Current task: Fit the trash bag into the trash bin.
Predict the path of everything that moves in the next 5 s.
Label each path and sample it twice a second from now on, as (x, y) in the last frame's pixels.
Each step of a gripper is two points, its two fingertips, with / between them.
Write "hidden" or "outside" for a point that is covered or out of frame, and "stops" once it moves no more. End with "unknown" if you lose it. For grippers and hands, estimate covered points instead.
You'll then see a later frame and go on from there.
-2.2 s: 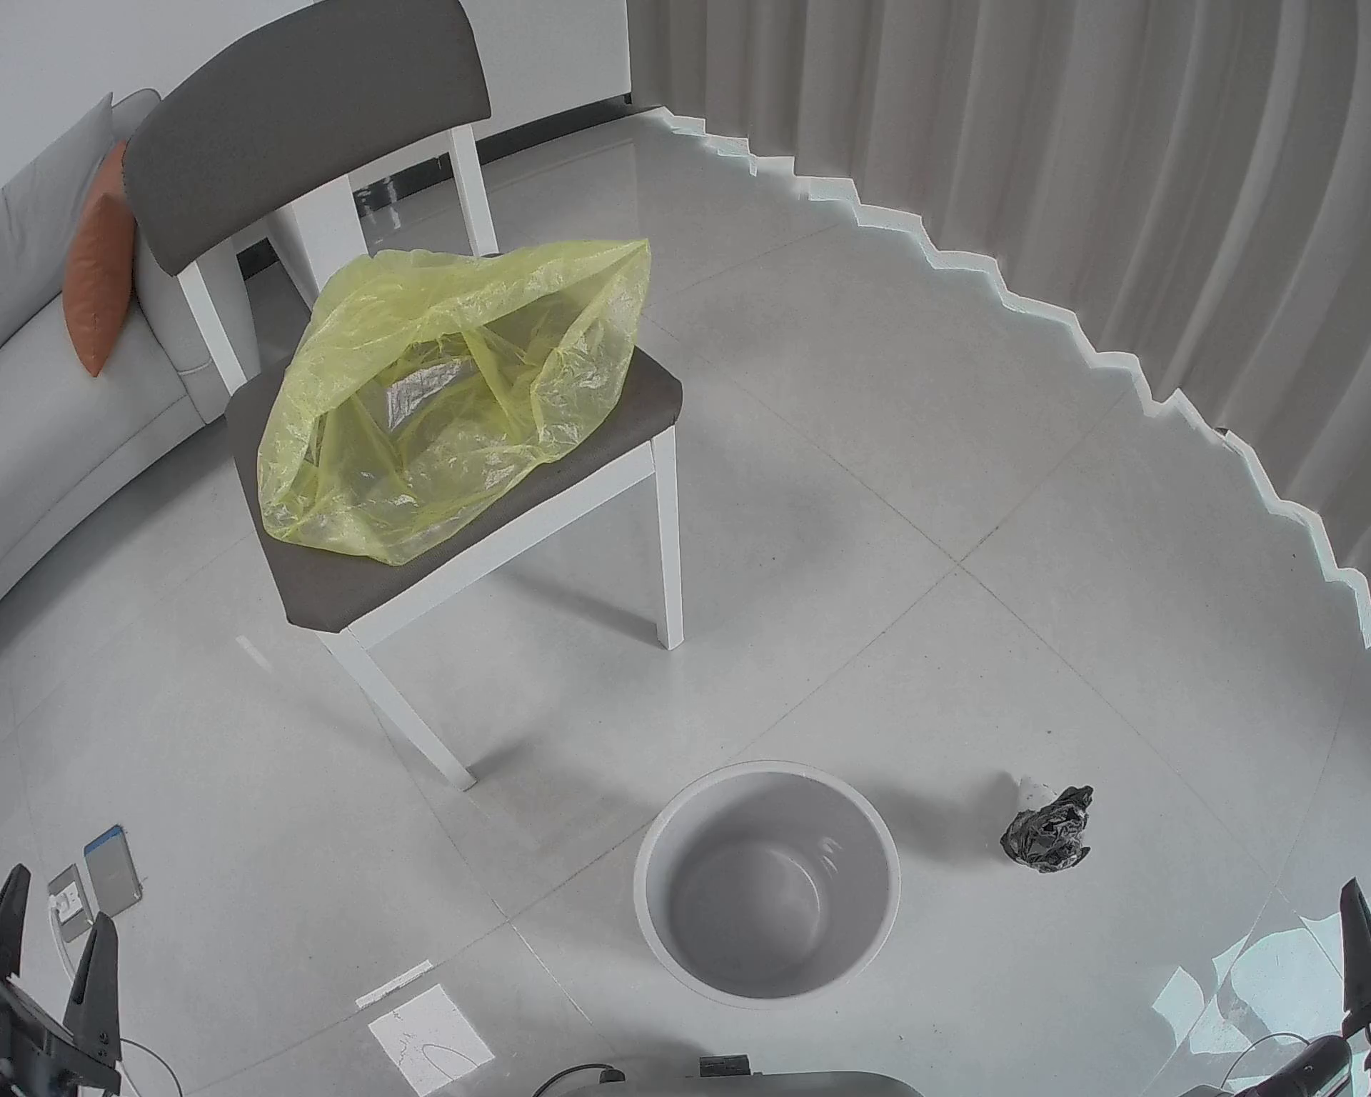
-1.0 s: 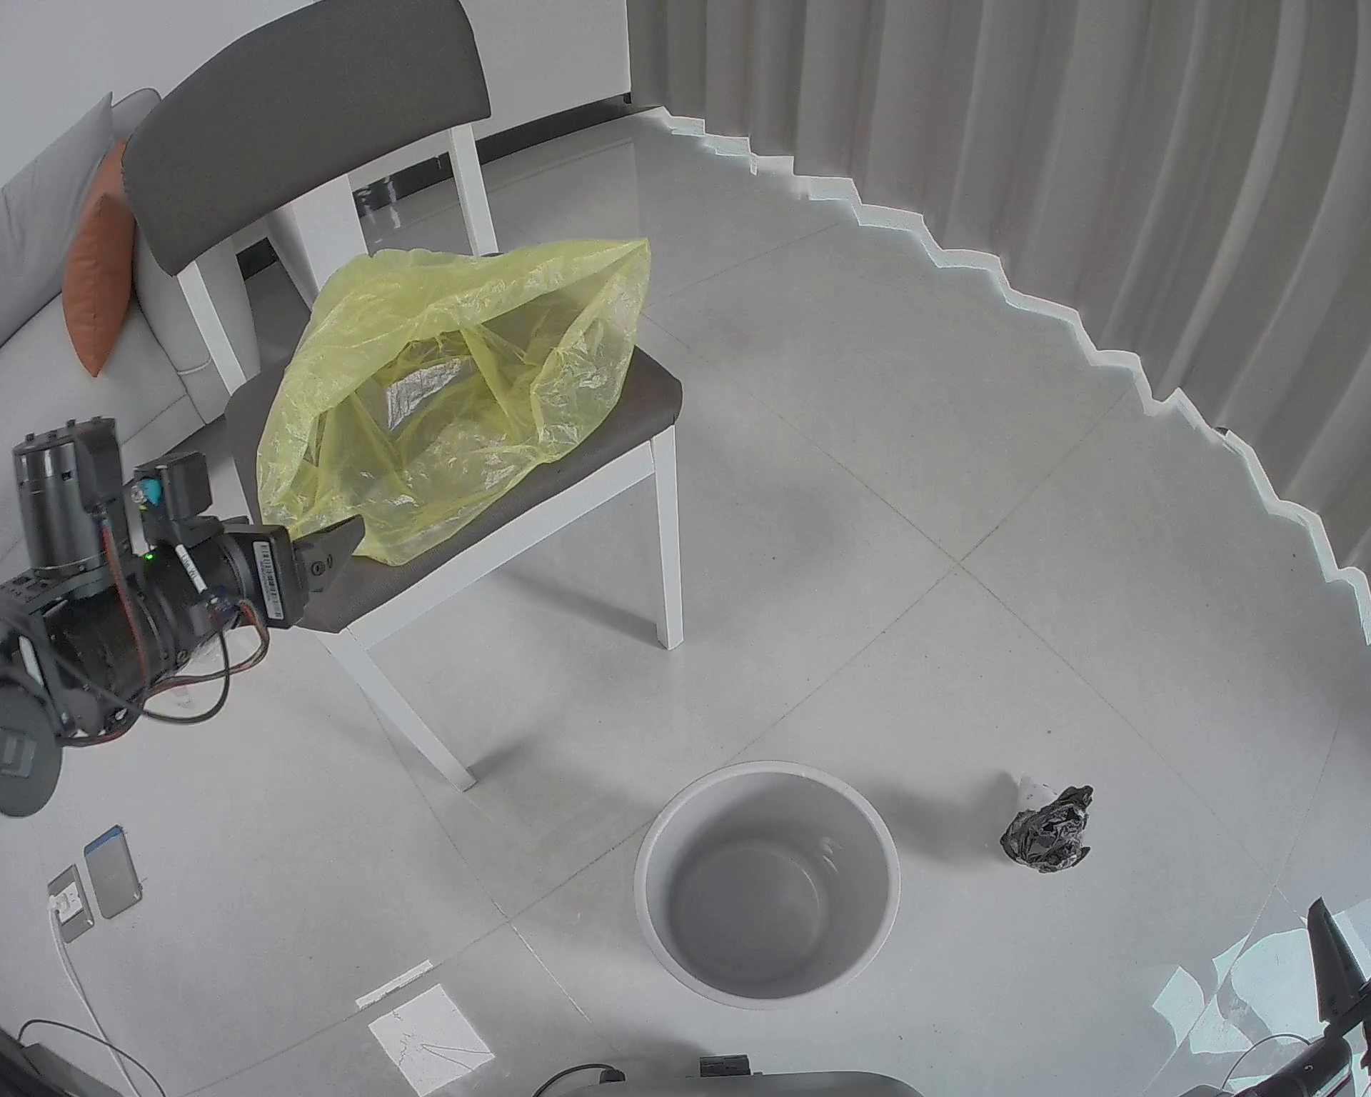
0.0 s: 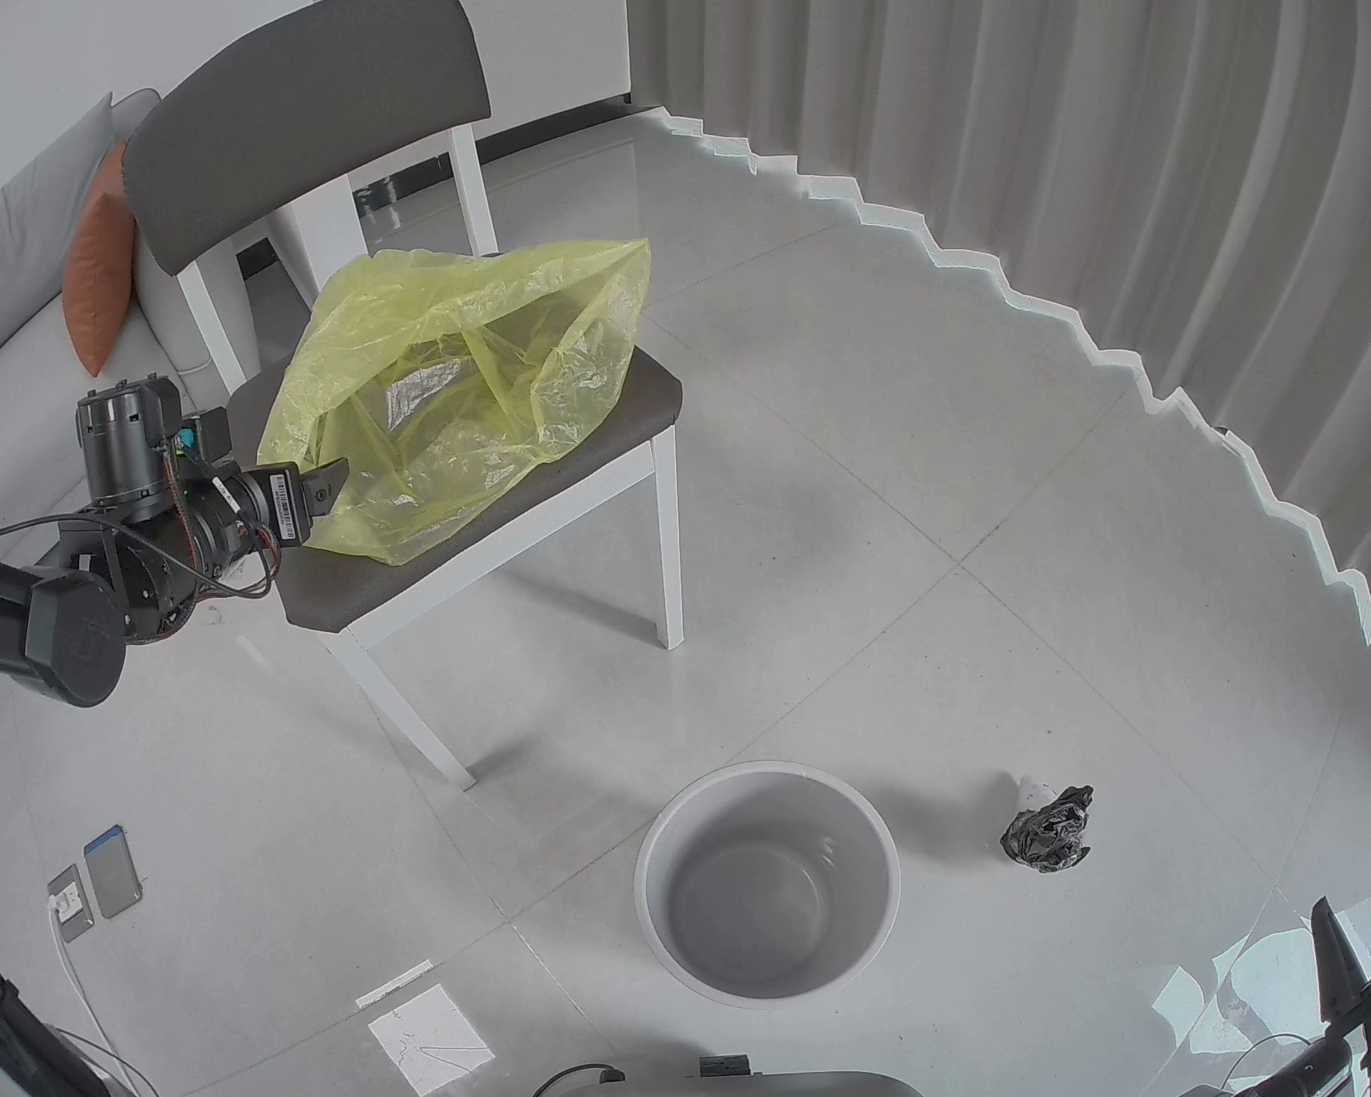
yellow trash bag: (443, 390) (443, 390) (455, 385) (483, 373) (569, 386) (661, 456) (772, 511) (866, 535) (866, 540) (867, 545) (862, 554)
robot's left gripper: (244, 484)/(344, 475) (265, 478)/(362, 469) (302, 475)/(310, 474) (328, 434)/(333, 434) (508, 381)/(515, 384) (576, 451)/(583, 458) (639, 335)/(648, 343) (707, 329)/(716, 339) (742, 310)/(753, 321) (781, 321)/(791, 332) (763, 335)/(772, 346)
robot's right gripper: (1325, 896)/outside (1331, 892)/outside (1336, 889)/outside outside outside (1329, 475)/(1370, 464) (1192, 495)/(1245, 480) (1142, 516)/(1201, 499) (1061, 491)/(1129, 475) (981, 471)/(1055, 471) (992, 508)/(1062, 502)

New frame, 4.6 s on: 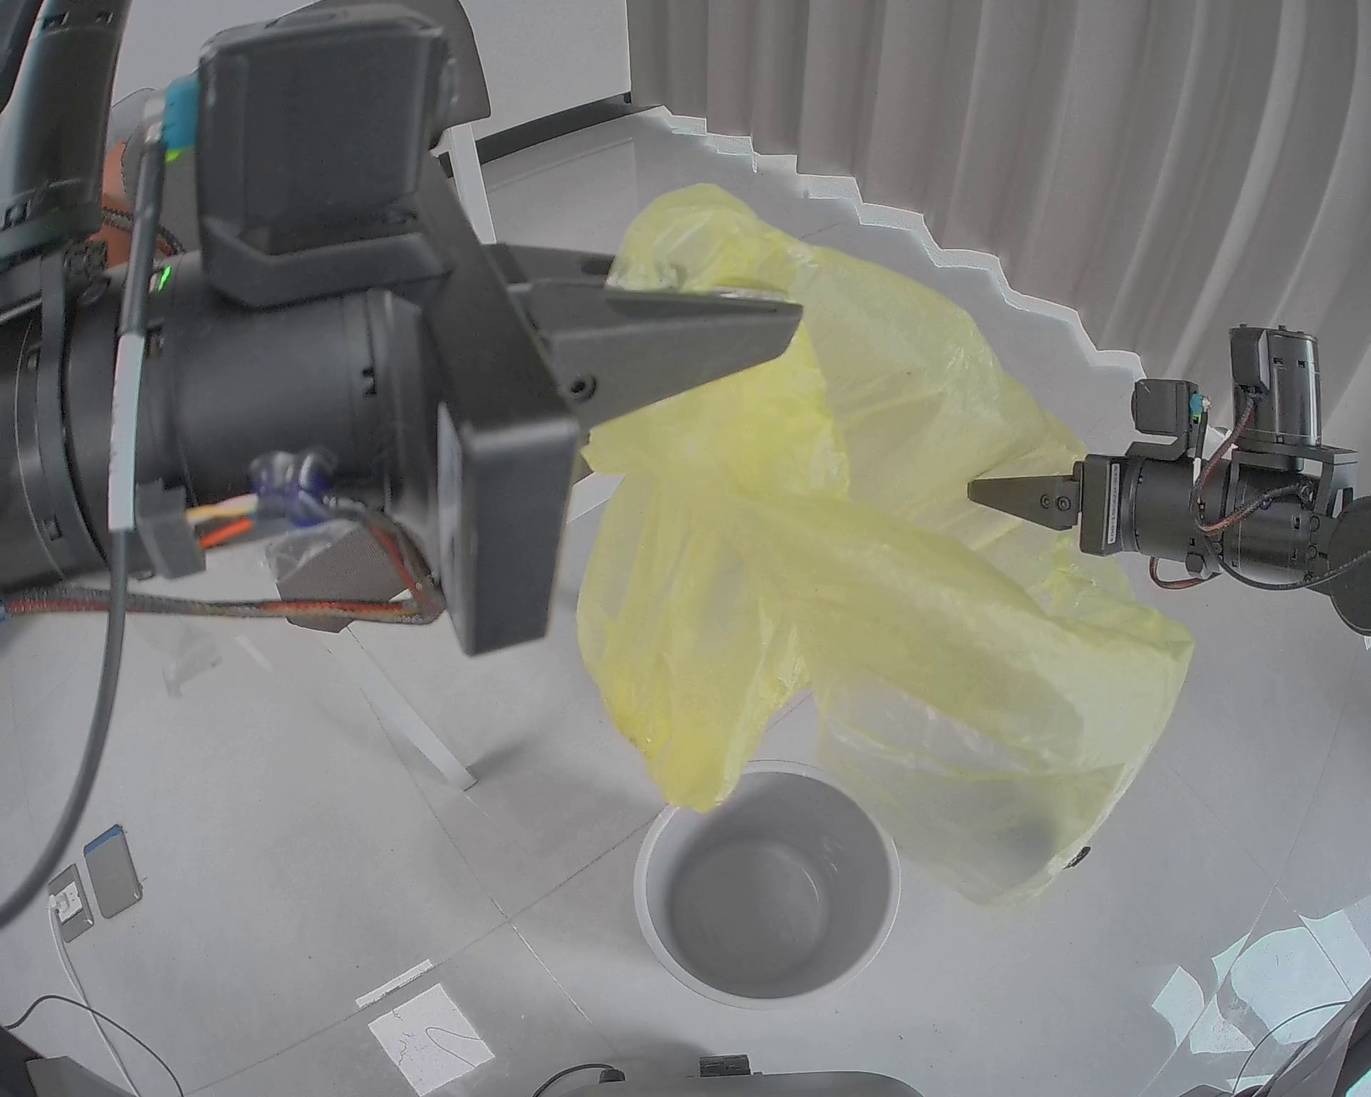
yellow trash bag: (868, 546) (861, 555) (859, 591) (850, 733) (840, 812) (828, 856) (807, 878) (794, 887) (789, 886) stops
robot's left gripper: (780, 325)/(790, 336) (755, 335)/(765, 346) (692, 398)/(701, 406) (637, 650)/(645, 656) (663, 804)/(670, 808) (681, 839)/(687, 842) (661, 891)/(666, 893) (632, 922)/(637, 925) (638, 938)/(643, 941) (651, 913)/(656, 915) (654, 908)/(659, 911)
robot's right gripper: (974, 485)/(1048, 484) (1006, 509)/(1057, 504) (1064, 558)/(1068, 557) (1055, 644)/(1060, 642) (1006, 721)/(1010, 718) (967, 779)/(971, 777) (933, 795)/(937, 793) (917, 818)/(921, 816) (913, 830)/(917, 828) (899, 798)/(903, 796) (895, 811)/(899, 808)

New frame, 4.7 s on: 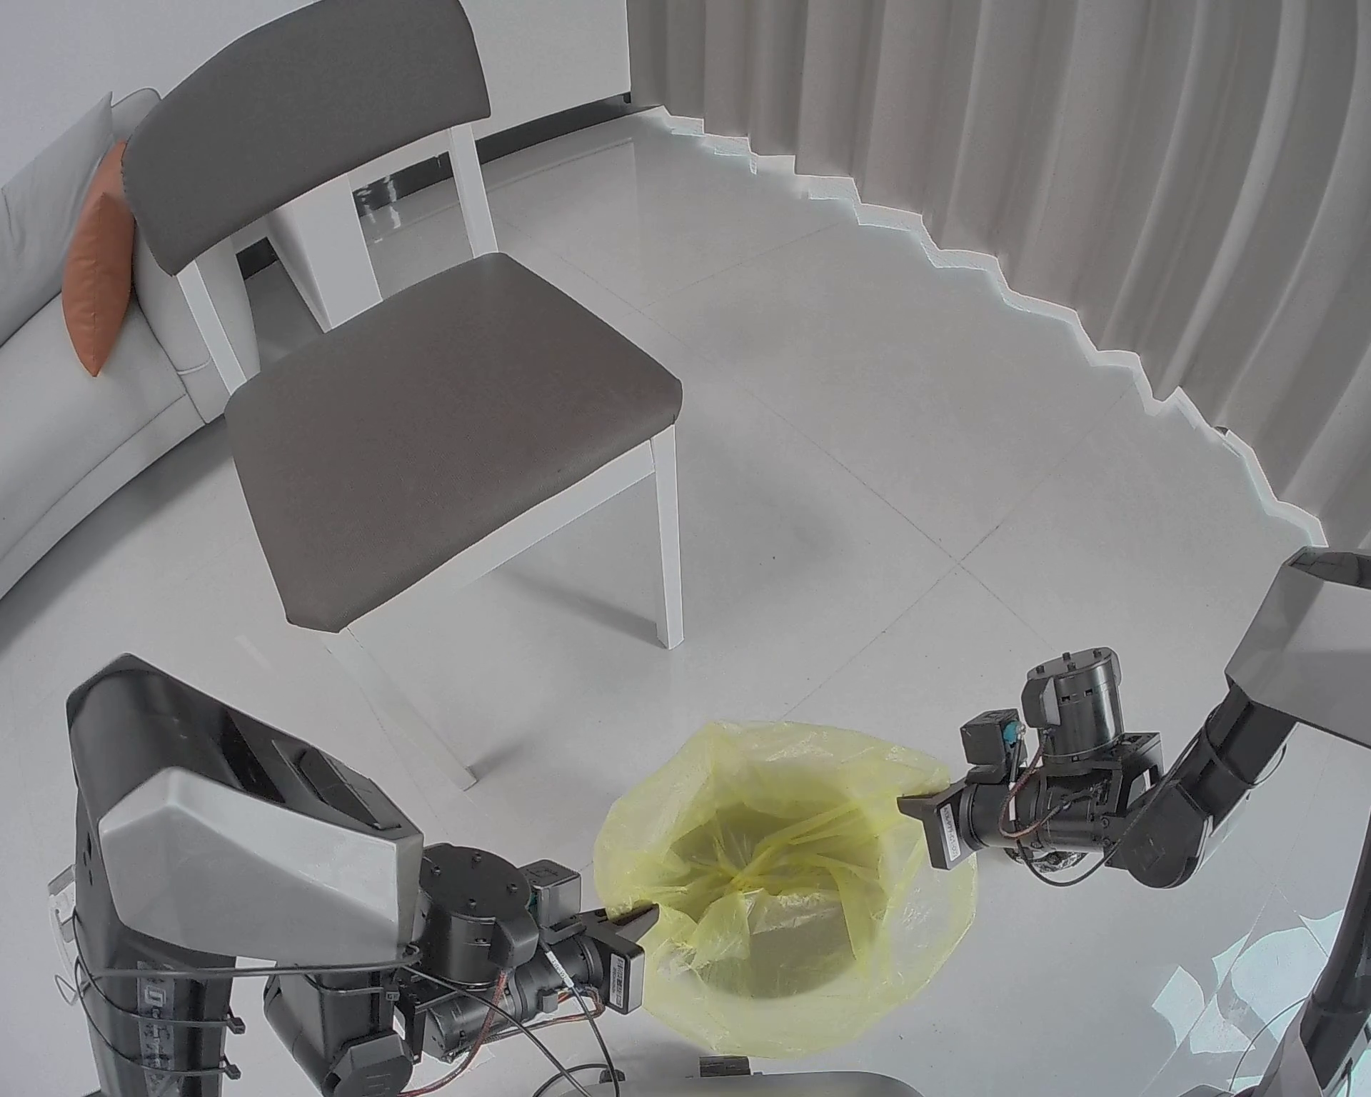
yellow trash bag: (782, 885) (778, 882) (774, 879) (769, 877) (757, 879) stops
robot's left gripper: (651, 912)/(656, 915) (644, 901)/(649, 903) (648, 877)/(653, 879) (664, 844)/(669, 846) (588, 850)/(690, 883) (542, 863)/(645, 897) (502, 830)/(606, 863) (495, 787)/(605, 820) stops
robot's right gripper: (901, 802)/(905, 799) (889, 809)/(893, 807) (882, 826)/(932, 791) (886, 798)/(964, 745) (869, 781)/(947, 722) (821, 785)/(899, 718) (798, 788)/(871, 713) (761, 812)/(827, 733) (768, 799)/(816, 741) (800, 752)/(803, 748) (805, 699)/(808, 695)

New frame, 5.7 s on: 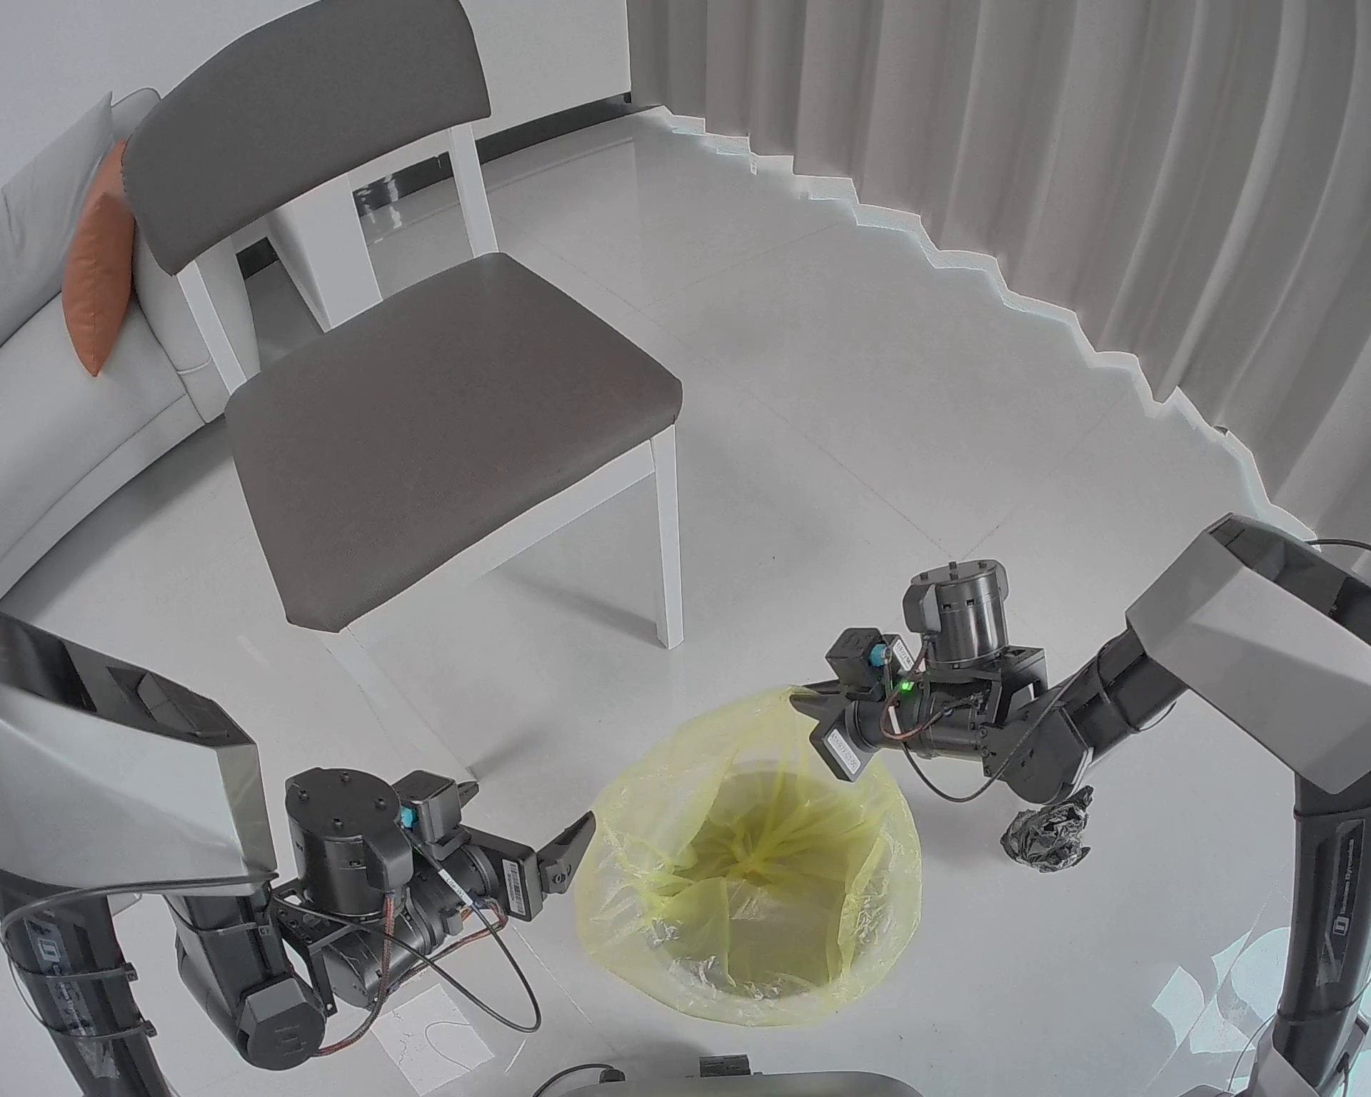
yellow trash bag: (756, 863) (759, 873) (760, 877) (758, 873) (756, 870) (756, 870) (756, 870) (761, 870) (763, 871) (760, 882) (756, 896)
robot's left gripper: (480, 792)/(590, 825) (481, 796)/(591, 828) (483, 799)/(593, 831) (501, 773)/(605, 799) (509, 789)/(601, 807) (540, 793)/(627, 806) (574, 823)/(661, 836) (625, 839)/(630, 840) (624, 840)/(628, 841) (615, 828)/(620, 829) (612, 840)/(617, 841)
robot's right gripper: (795, 698)/(798, 694) (793, 759)/(796, 755) (781, 780)/(827, 721) (802, 753)/(876, 690) (858, 792)/(931, 732) (894, 807)/(966, 749) (887, 808)/(959, 751) (886, 813)/(957, 754) (910, 788)/(913, 785) (893, 783)/(897, 781) (895, 801)/(898, 799)

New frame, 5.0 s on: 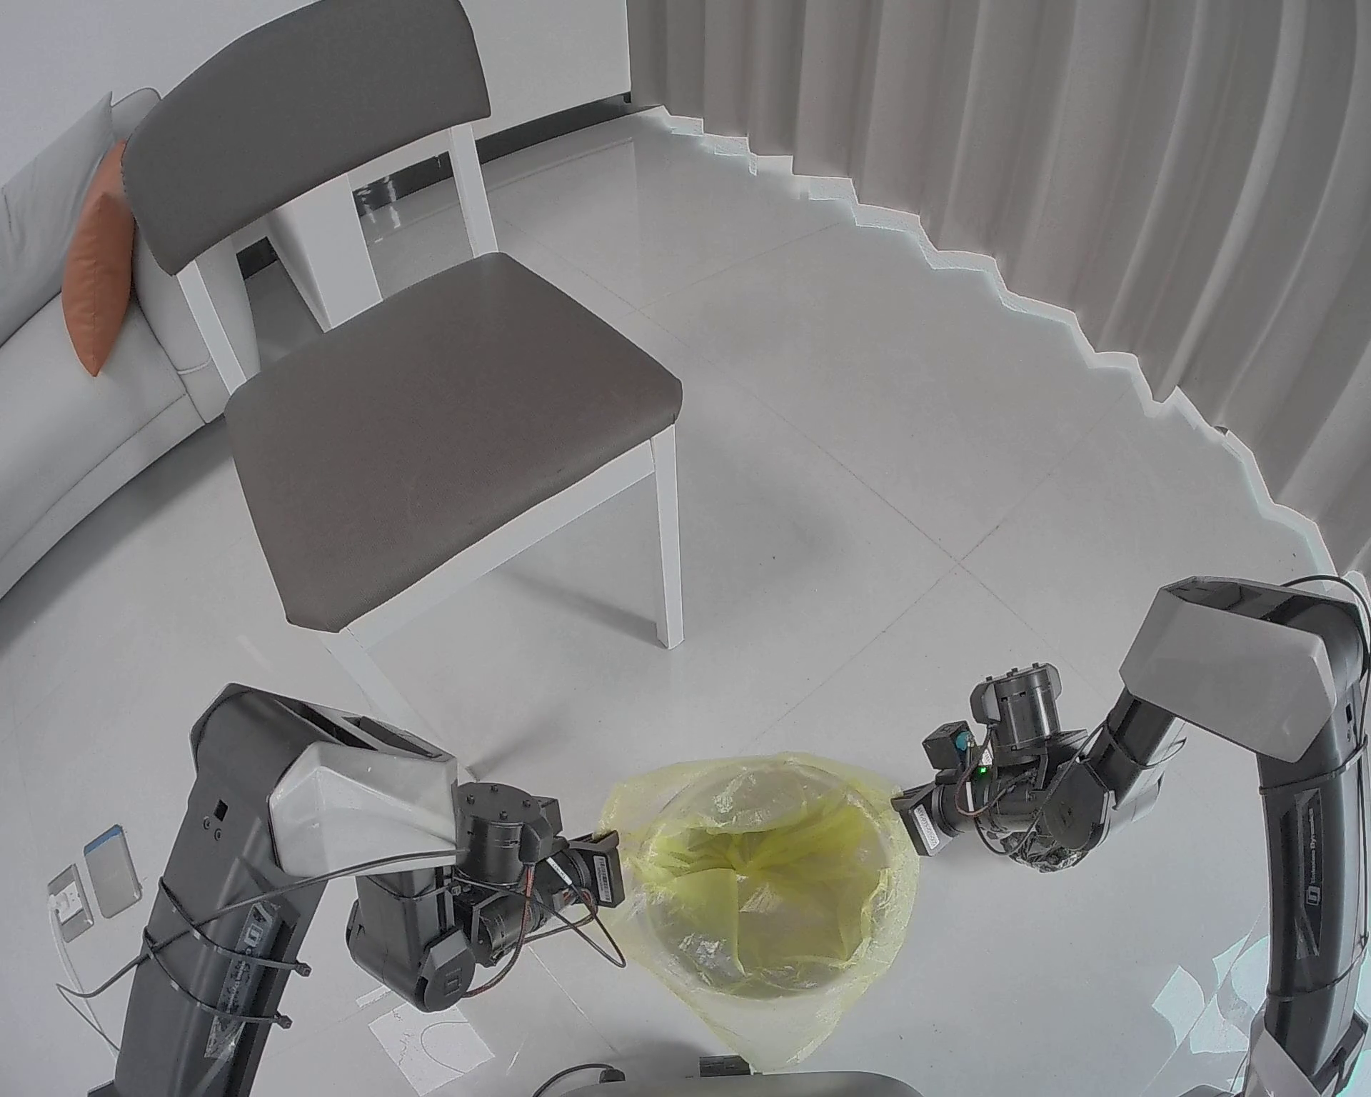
robot's left gripper: (613, 839)/(618, 839) (601, 847)/(606, 848) (597, 856)/(601, 857) (599, 850)/(604, 851) (537, 836)/(626, 851) (496, 831)/(587, 850) (531, 828)/(620, 866) (552, 816)/(639, 855) (489, 797)/(578, 821) (475, 803)/(565, 821) (487, 799)/(580, 821)
robot's right gripper: (895, 800)/(898, 798) (902, 811)/(905, 808) (909, 819)/(914, 816) (892, 827)/(959, 772) (898, 818)/(965, 762) (901, 812)/(969, 756) (902, 813)/(970, 756) (901, 814)/(969, 756) (903, 803)/(972, 746) (902, 800)/(968, 747) (883, 795)/(946, 745)

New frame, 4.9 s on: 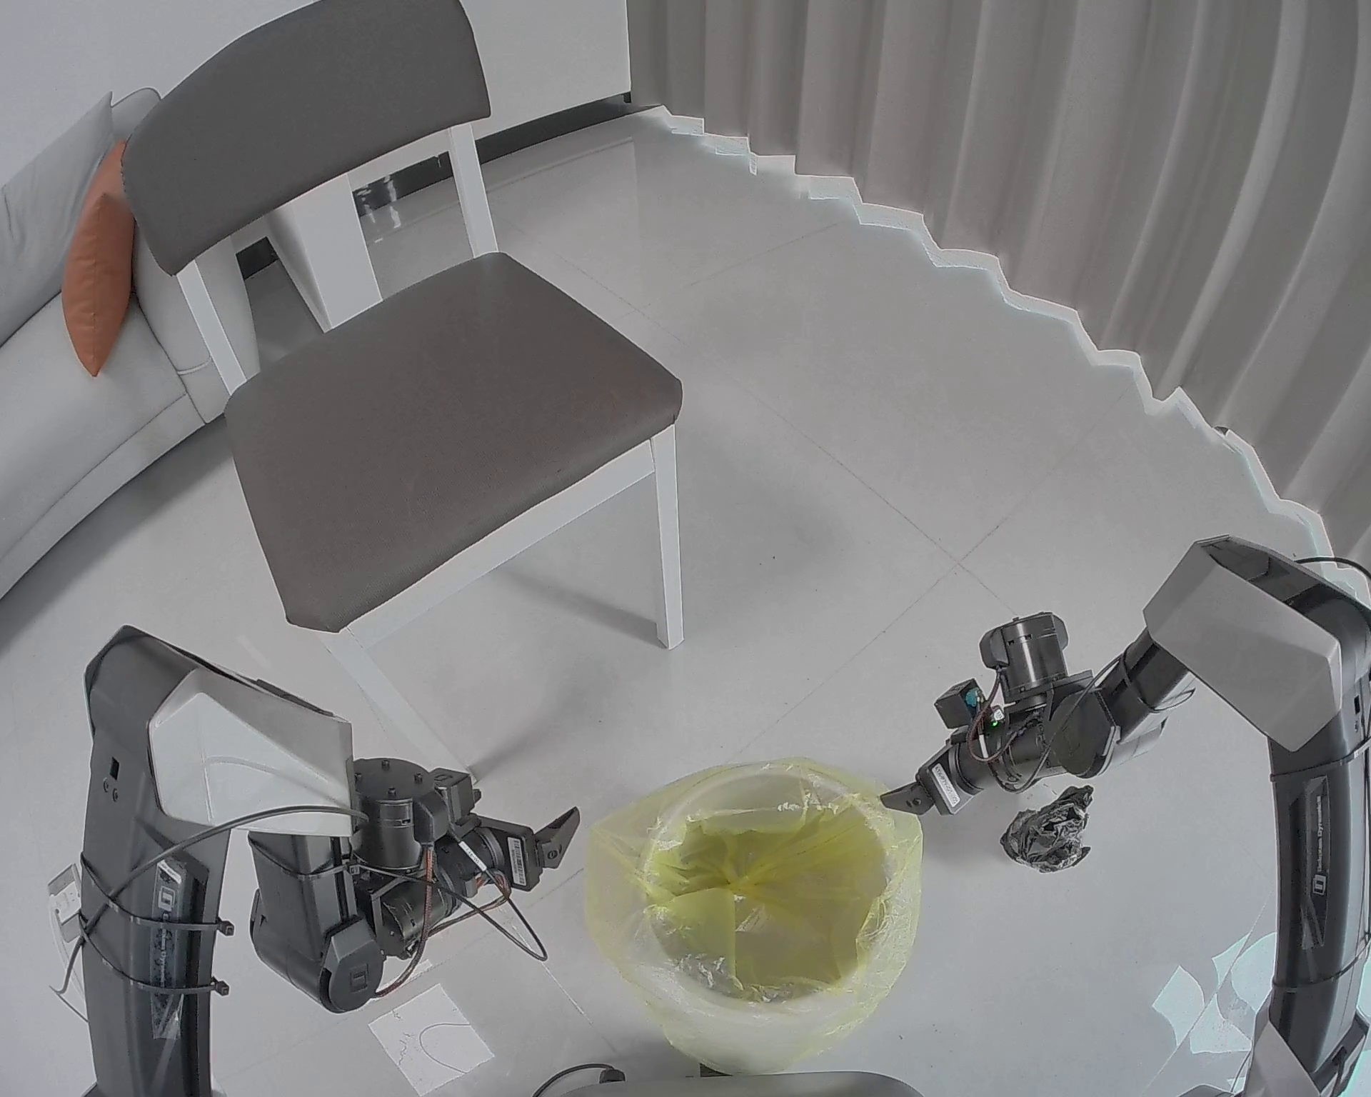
yellow trash bag: (756, 906) (756, 908) (764, 908) (768, 906) (769, 906) (769, 906) (769, 904) (713, 881) (655, 848) stops
robot's left gripper: (483, 799)/(576, 820) (528, 823)/(619, 849) (561, 824)/(650, 850) (500, 793)/(589, 812) (496, 749)/(588, 768) (507, 731)/(603, 748) (510, 723)/(607, 740) (503, 730)/(601, 747) (497, 721)/(595, 735) stops
robot's right gripper: (885, 795)/(948, 744) (890, 809)/(952, 759) (909, 802)/(971, 750) (953, 780)/(1017, 730) (1049, 784)/(1114, 737) (1066, 804)/(1128, 763) (1055, 805)/(1115, 767) (1046, 813)/(1105, 777) (1044, 812)/(1103, 776) (994, 790)/(1053, 749) (956, 781)/(1015, 740)

